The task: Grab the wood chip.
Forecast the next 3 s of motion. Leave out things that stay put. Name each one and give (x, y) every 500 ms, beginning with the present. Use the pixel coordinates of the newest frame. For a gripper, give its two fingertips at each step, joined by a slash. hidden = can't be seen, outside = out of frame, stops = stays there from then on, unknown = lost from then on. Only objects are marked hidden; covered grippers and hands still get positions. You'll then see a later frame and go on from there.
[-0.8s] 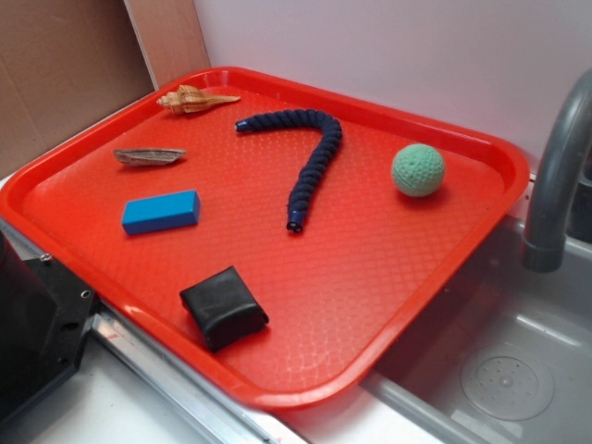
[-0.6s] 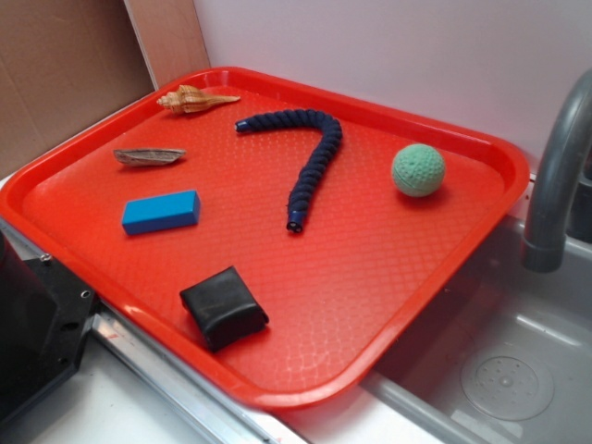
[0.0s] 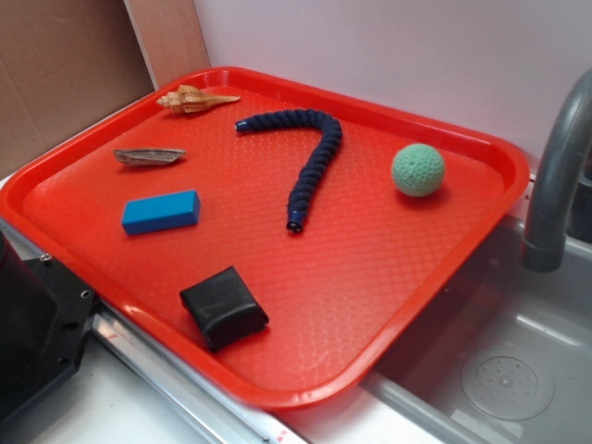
black robot gripper: outside outside (128, 72)/(123, 52) (142, 120)/(135, 96) (148, 165)/(142, 138) (143, 186)/(139, 157) (141, 182)/(138, 155)

